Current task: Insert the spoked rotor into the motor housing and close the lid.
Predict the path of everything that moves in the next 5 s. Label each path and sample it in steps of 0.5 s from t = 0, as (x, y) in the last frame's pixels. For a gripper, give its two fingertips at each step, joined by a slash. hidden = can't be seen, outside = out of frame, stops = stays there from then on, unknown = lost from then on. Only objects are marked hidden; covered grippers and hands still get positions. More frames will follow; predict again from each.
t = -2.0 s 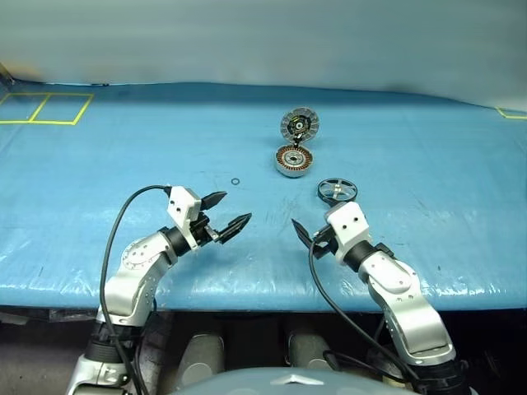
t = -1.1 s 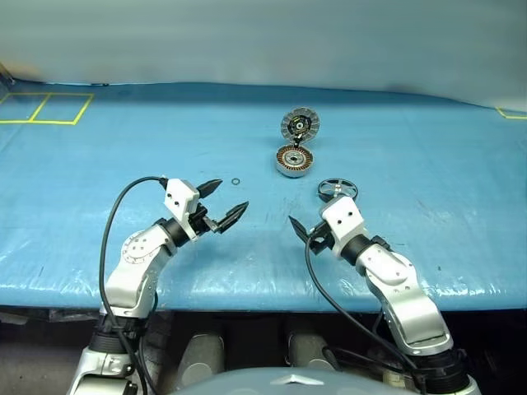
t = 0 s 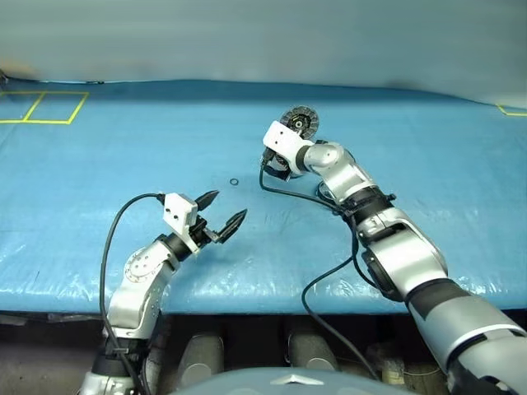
motor housing with copper windings: (294, 160) (289, 160) (287, 160) (287, 160) (287, 180) (286, 203) (284, 219) stops
round metal motor lid: (300, 125) (295, 123) (292, 123) (292, 123) (290, 141) (287, 164) (283, 180) (284, 178) stops
left gripper: (220, 191)/(247, 209) (212, 198)/(241, 215) (217, 193)/(245, 211) (214, 193)/(243, 212) (217, 192)/(244, 212) (222, 191)/(250, 211) (229, 188)/(256, 209) (225, 186)/(252, 206) (221, 184)/(247, 203) (211, 172)/(239, 188) (221, 175)/(251, 187)
right gripper: (265, 167)/(293, 149) (278, 170)/(306, 151) (280, 169)/(309, 151) (275, 170)/(305, 152) (275, 190)/(304, 174) (276, 215)/(304, 199) (275, 233)/(303, 216) (285, 227)/(312, 210) (294, 220)/(320, 203) (302, 225)/(330, 211) (307, 223)/(337, 211)

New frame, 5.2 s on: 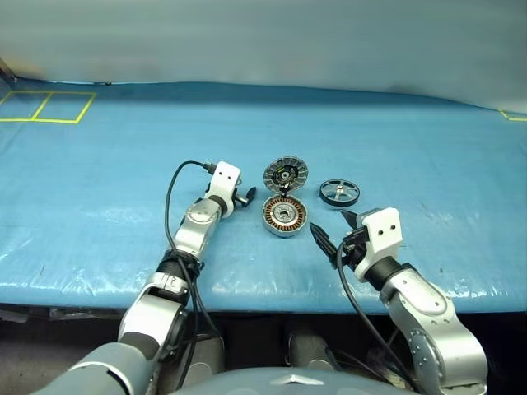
small black ring: (238, 181) (238, 181) hidden hidden (258, 196) (285, 208) (290, 214) (286, 215) stops
left gripper: (226, 176)/(255, 187) (230, 177)/(255, 186) (242, 182)/(249, 184) (242, 185)/(247, 188) (257, 190)/(260, 197) (284, 199)/(288, 210) (289, 207)/(292, 216) (285, 210)/(288, 217) (284, 209)/(288, 218) (284, 208)/(290, 219) (278, 207)/(282, 224)
right gripper: (310, 222)/(340, 211) (311, 221)/(343, 208) (310, 220)/(343, 207) (309, 223)/(340, 210) (309, 225)/(339, 213) (310, 225)/(341, 216) (314, 228)/(346, 221) (314, 231)/(346, 224) (312, 232)/(344, 225) (311, 233)/(343, 224) (308, 233)/(338, 223)

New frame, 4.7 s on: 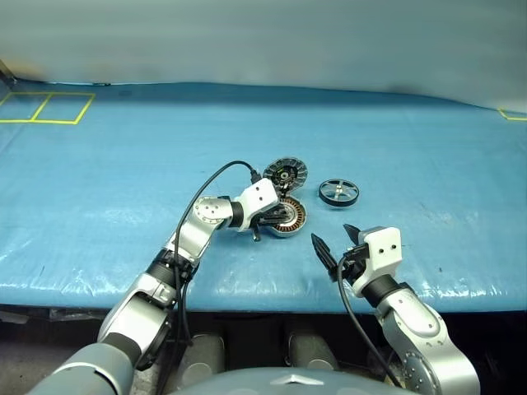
left gripper: (284, 207)/(290, 219) (273, 207)/(278, 227) (255, 217)/(263, 235) (247, 222)/(257, 240) (247, 218)/(257, 235) (248, 219)/(258, 237) (247, 221)/(257, 238) (249, 221)/(258, 238) (250, 221)/(259, 238) (254, 220)/(262, 237) (262, 216)/(270, 235)
right gripper: (311, 233)/(343, 224) (306, 234)/(336, 223) (282, 215)/(291, 211) (278, 204)/(283, 201) (265, 212)/(269, 209) (274, 204)/(278, 201) (271, 211)/(275, 208) (271, 211)/(275, 208) (271, 211)/(275, 208) (285, 204)/(292, 199) (321, 188)/(334, 179)

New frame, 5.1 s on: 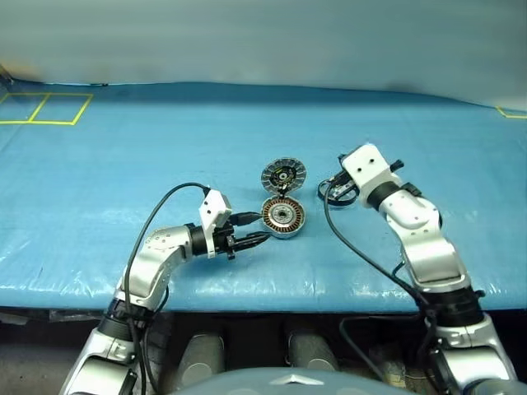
spoked rotor: (338, 192) (338, 192) (339, 193) (339, 194) (339, 194) (331, 196) (317, 199) (302, 203) (295, 207) (292, 208) (288, 210)
left gripper: (263, 216)/(272, 235) (270, 215)/(278, 236) (275, 213)/(283, 236) (274, 214)/(282, 237) (274, 215)/(281, 238) (268, 215)/(276, 236) (259, 214)/(268, 234) (250, 213)/(259, 231) stops
right gripper: (329, 184)/(343, 174) (333, 190)/(343, 182) (336, 195)/(343, 188) (336, 197)/(343, 189) (335, 198)/(342, 190) (327, 200)/(335, 192) (312, 204)/(322, 195) (298, 207)/(309, 199) (292, 211)/(302, 201) (291, 214)/(300, 202) (287, 213)/(295, 202)

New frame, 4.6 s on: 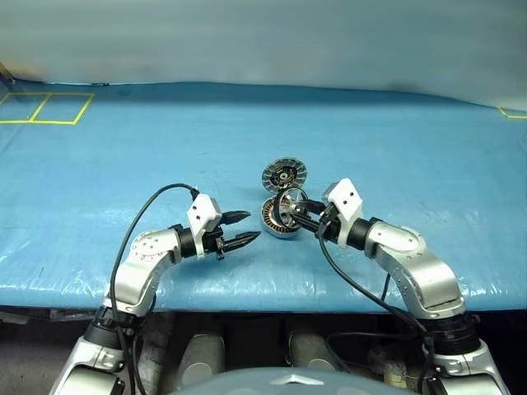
round metal motor lid: (284, 176) (284, 176) (284, 176) (284, 176) (284, 176) (284, 176) (286, 177) (287, 180) (288, 194) (288, 207) (288, 211)
left gripper: (251, 214)/(262, 232) (251, 214)/(261, 232) (250, 215)/(260, 233) (250, 214)/(260, 232) (250, 213)/(261, 231) (231, 192)/(244, 203) (259, 169)/(268, 176) (289, 157)/(292, 160) (289, 185)/(293, 189) (290, 213)/(293, 217) (293, 219)/(296, 223)
right gripper: (289, 214)/(298, 202) (286, 212)/(294, 202) (283, 211)/(290, 202) (279, 207)/(284, 204) (277, 212)/(281, 209) (278, 216)/(281, 212) (284, 232)/(287, 230) (292, 243)/(296, 240) (296, 241)/(299, 238) (300, 240)/(303, 236) (301, 235)/(306, 230)

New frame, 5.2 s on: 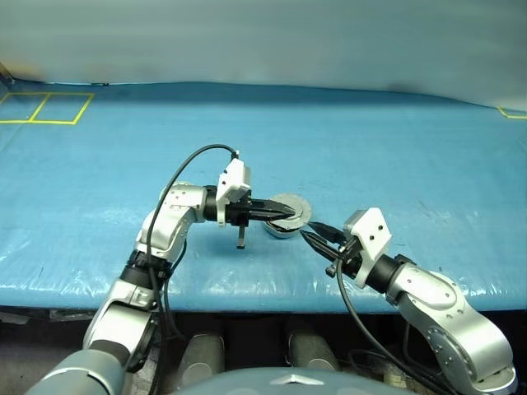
round metal motor lid: (287, 211) (288, 211) (287, 212) (278, 211) (274, 210) (280, 212) stops
left gripper: (294, 210)/(296, 214) (254, 229)/(255, 232) (248, 237)/(249, 240) (251, 233)/(253, 236) (251, 234)/(253, 237) (253, 235)/(254, 238) (252, 235)/(254, 238) (252, 234)/(254, 237) (253, 235)/(255, 239) (255, 237)/(257, 240) (258, 239)/(259, 243)
right gripper: (300, 230)/(308, 223) (270, 223)/(300, 201) (273, 223)/(297, 197) (274, 223)/(293, 206) (274, 222)/(291, 206) (263, 215)/(287, 191) (264, 216)/(287, 194) (268, 220)/(288, 200) stops

